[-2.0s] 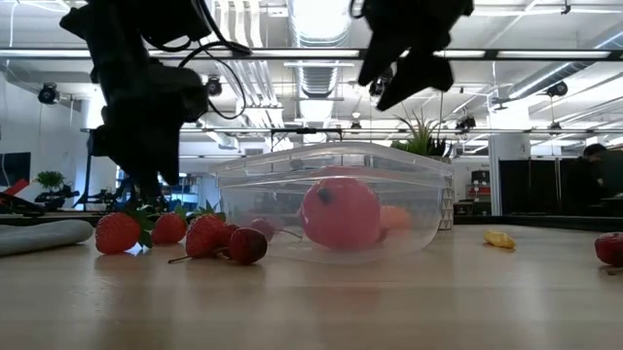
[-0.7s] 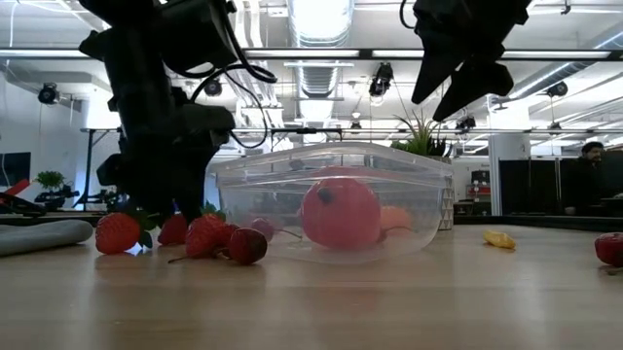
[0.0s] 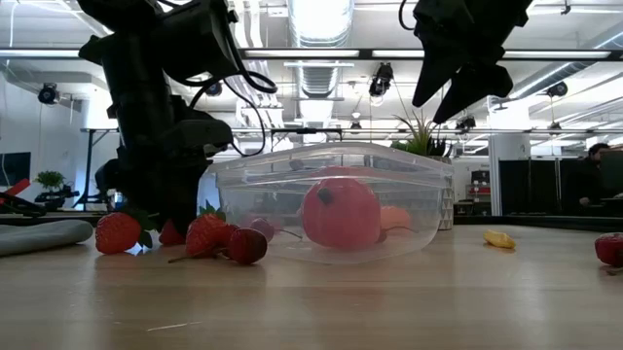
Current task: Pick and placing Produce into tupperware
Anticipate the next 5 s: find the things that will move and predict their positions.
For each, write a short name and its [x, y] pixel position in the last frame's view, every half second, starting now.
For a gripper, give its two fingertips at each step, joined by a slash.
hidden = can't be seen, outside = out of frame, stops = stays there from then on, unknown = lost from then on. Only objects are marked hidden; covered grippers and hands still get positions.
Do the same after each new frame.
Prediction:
red strawberry with green leaves: [174, 229] [249, 137] [273, 153] [256, 216] [267, 228] stops
small orange: [393, 222] [393, 222] [393, 222] [393, 222] [393, 222] [393, 222] [393, 222] [393, 222] [393, 221] [389, 212] [379, 170]
robot's left gripper: [174, 239]/[188, 236] [251, 144]/[261, 131] [298, 132]/[308, 108] [293, 120]/[314, 68] [201, 138]/[210, 114] [186, 148]/[194, 128] [183, 152]/[188, 135] stops
robot's right gripper: [417, 108]/[435, 122] [418, 108]/[435, 122] [422, 109]/[438, 123] [438, 116]/[456, 131] [422, 160]/[449, 171] [373, 183]/[408, 191] [365, 209]/[404, 214] [372, 225]/[409, 227] [372, 229]/[405, 229] [378, 226]/[405, 227] [370, 152]/[394, 162]

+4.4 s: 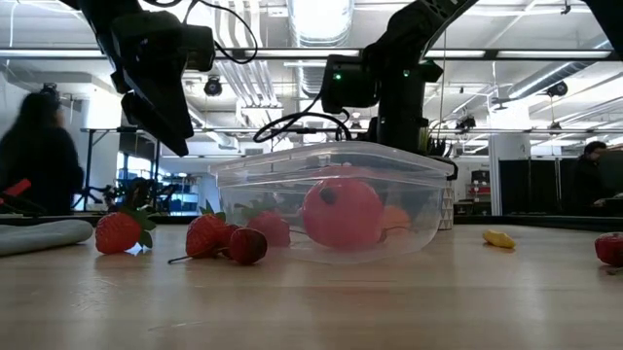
small orange: [391, 221] [381, 178] [371, 136] [386, 204] [397, 216] [401, 221] stops
robot's left gripper: [186, 152]/[190, 135] [186, 151]/[191, 135] [189, 152]/[195, 137] [188, 153]/[200, 136] [193, 154]/[200, 139] [125, 186]/[101, 164] [109, 221]/[119, 209] [98, 224]/[133, 202] [96, 248]/[125, 237] [105, 247]/[134, 236] [111, 241]/[129, 234]
robot's right gripper: [376, 228]/[402, 229] [372, 172]/[396, 179] [357, 104]/[377, 130] [363, 117]/[386, 145] [365, 55]/[391, 86] [444, 34]/[472, 54] [436, 48]/[466, 63] stops

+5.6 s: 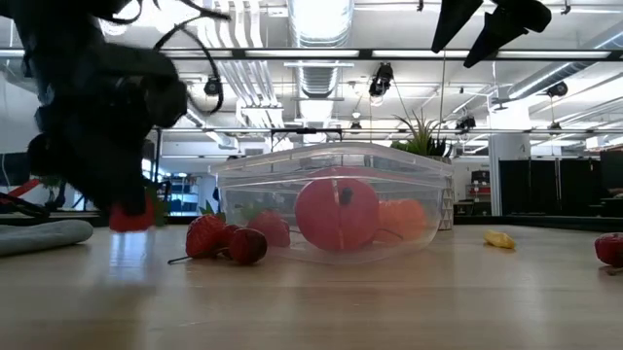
red strawberry with green leaves: [133, 210] [250, 86] [290, 112] hidden hidden hidden hidden hidden hidden hidden hidden
yellow citrus segment: [499, 239] [499, 239] [499, 239] [499, 239] [499, 239] [499, 239] [499, 239] [499, 239] [499, 239] [500, 239] [475, 200]
robot's left gripper: [126, 220]/[138, 211] [250, 92]/[255, 75] [286, 120]/[296, 96] [262, 111]/[278, 72] [231, 122]/[245, 90] [225, 132]/[239, 101] [226, 132]/[238, 101] [223, 134]/[235, 104] [217, 139]/[229, 112] [218, 139]/[228, 113] [216, 141]/[225, 116]
robot's right gripper: [435, 53]/[464, 66] [435, 53]/[464, 66] [437, 55]/[466, 67] [463, 72]/[492, 88] [478, 137]/[526, 166] [482, 200]/[540, 217] [472, 236]/[530, 246] [467, 234]/[524, 239] [478, 237]/[514, 239] [485, 238]/[511, 240] [488, 238]/[499, 239]

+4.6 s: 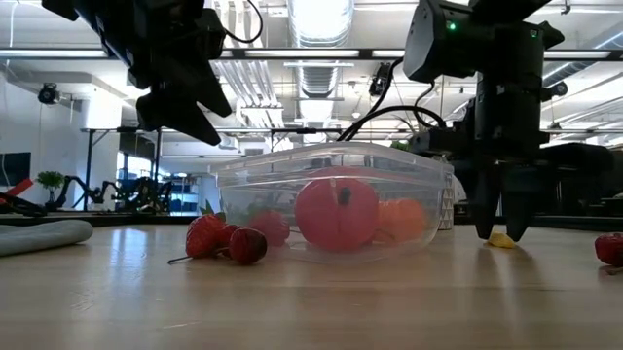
yellow citrus segment: [500, 239] [471, 194] [442, 150] [419, 114] hidden hidden hidden hidden hidden hidden hidden
robot's left gripper: [218, 139]/[228, 113] [216, 141]/[225, 116] [216, 141]/[225, 116] [216, 141]/[225, 116] [214, 142]/[224, 118] [199, 173]/[196, 166] [217, 209]/[211, 217] [225, 213]/[221, 216] [222, 222]/[218, 226] stops
robot's right gripper: [486, 238]/[510, 240] [488, 238]/[498, 239] [480, 220]/[489, 221] [391, 102]/[397, 108] [336, 110]/[354, 126] [403, 78]/[425, 90] [419, 79]/[442, 88] [422, 84]/[445, 93] [427, 91]/[449, 98] stops

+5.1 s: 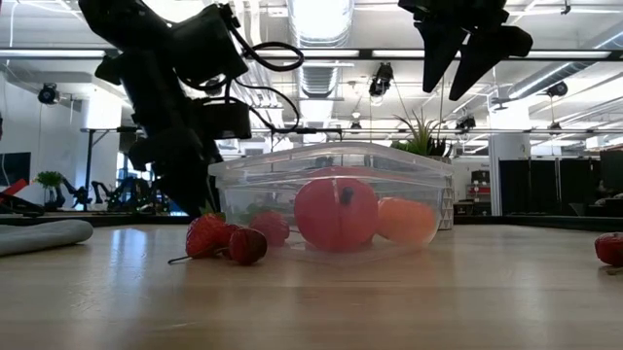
red strawberry with green leaves: hidden hidden [216, 153] [241, 143] [262, 141] [269, 169] [279, 210] [281, 221] stops
robot's left gripper: [222, 227]/[218, 230] [222, 223]/[219, 225] [219, 157]/[216, 153] [246, 103]/[240, 87] [268, 143]/[264, 130] [269, 159]/[269, 141] [255, 131]/[253, 103] [222, 103]/[220, 77] [213, 99]/[213, 71] stops
robot's right gripper: [428, 93]/[451, 99] [429, 93]/[452, 100] [431, 94]/[452, 101] [446, 97]/[465, 102] [448, 97]/[465, 102] [447, 97]/[465, 102] [463, 86]/[478, 95] [532, 58]/[553, 102] outside outside [576, 230]/outside

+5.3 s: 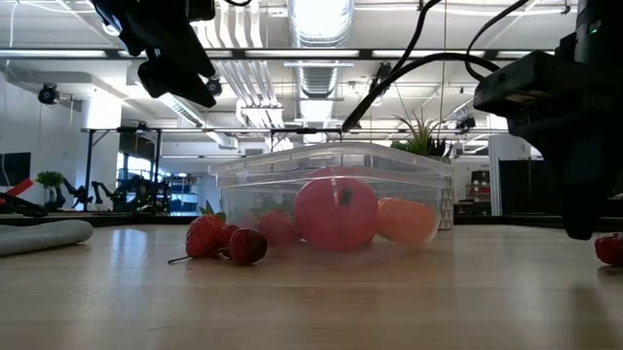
dark red cherry: [611, 249] [611, 249] [611, 249] [616, 250] [616, 230] [487, 158] [385, 146] [386, 234] stops
robot's left gripper: [213, 101]/[213, 74] [214, 101]/[215, 75] [214, 103]/[214, 77] [212, 105]/[213, 80] [213, 104]/[214, 80] [213, 105]/[214, 81] [209, 110]/[210, 88] [204, 125]/[201, 111] [213, 144]/[210, 136] [220, 161]/[216, 159] [236, 195]/[223, 201]
robot's right gripper: [581, 237]/outside [584, 240]/outside [578, 251]/outside [593, 254]/outside [612, 242]/outside [476, 127]/[490, 137] [373, 114]/[390, 132] [355, 51]/[378, 89] outside/[392, 14] outside/[408, 15] outside/[417, 37]

